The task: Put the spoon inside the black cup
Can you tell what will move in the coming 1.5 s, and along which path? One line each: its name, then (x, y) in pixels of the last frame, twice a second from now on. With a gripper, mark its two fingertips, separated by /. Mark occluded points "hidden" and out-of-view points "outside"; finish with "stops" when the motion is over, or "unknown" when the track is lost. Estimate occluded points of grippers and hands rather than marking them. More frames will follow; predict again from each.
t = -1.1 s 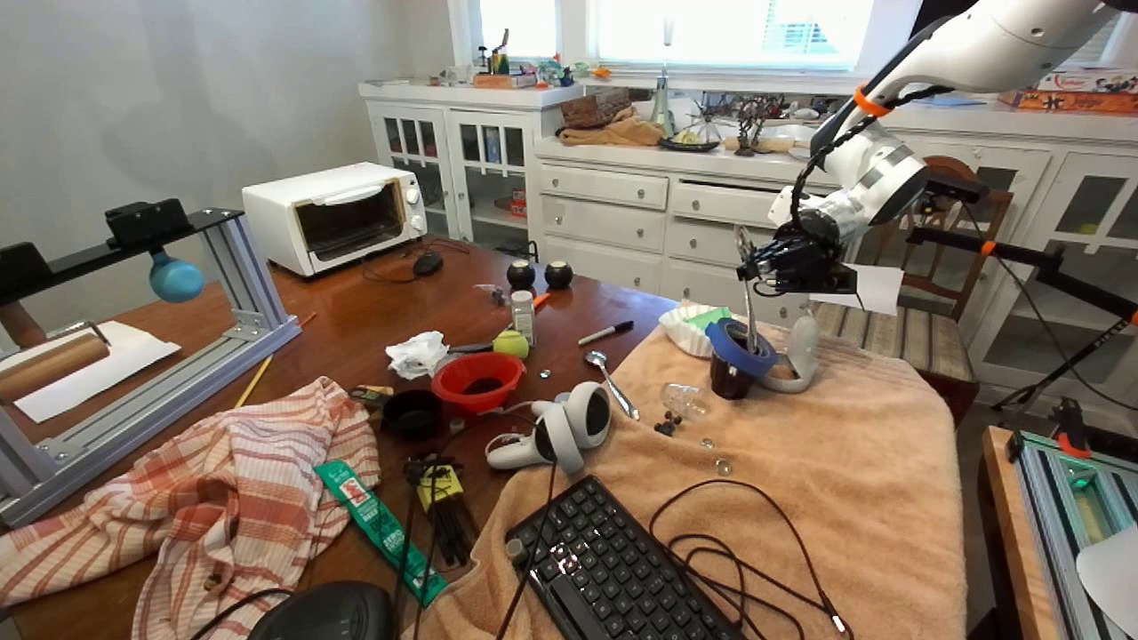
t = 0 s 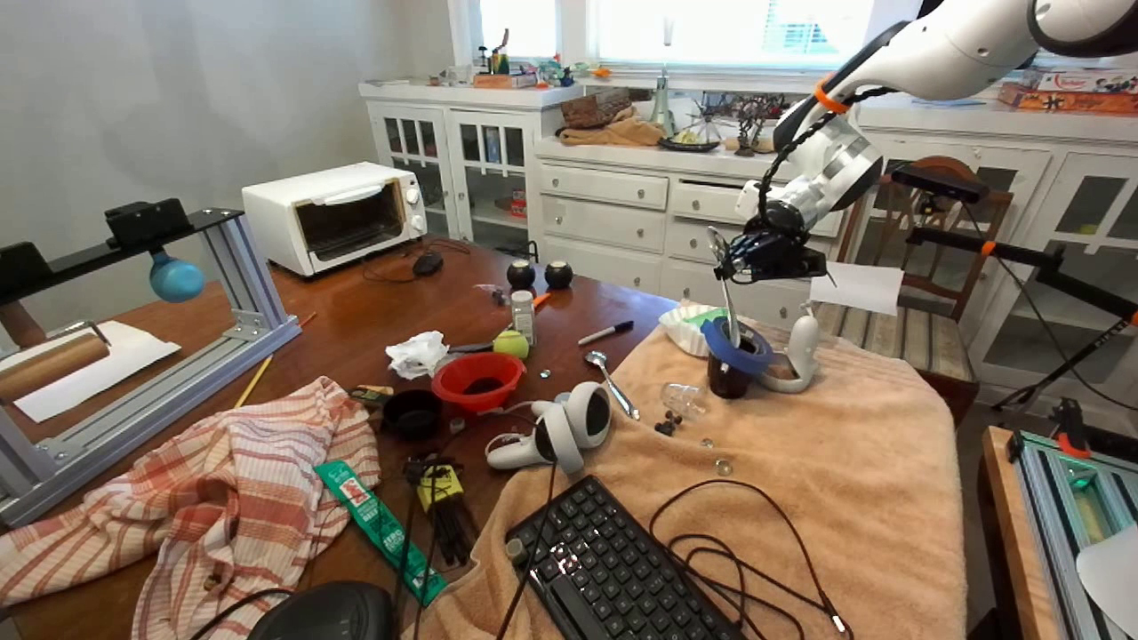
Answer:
metal spoon: (727, 290) (736, 293) (738, 316) (753, 324)
gripper: (719, 278)/(723, 278) (729, 278)/(732, 278) (726, 275)/(737, 275) (718, 274)/(755, 273)

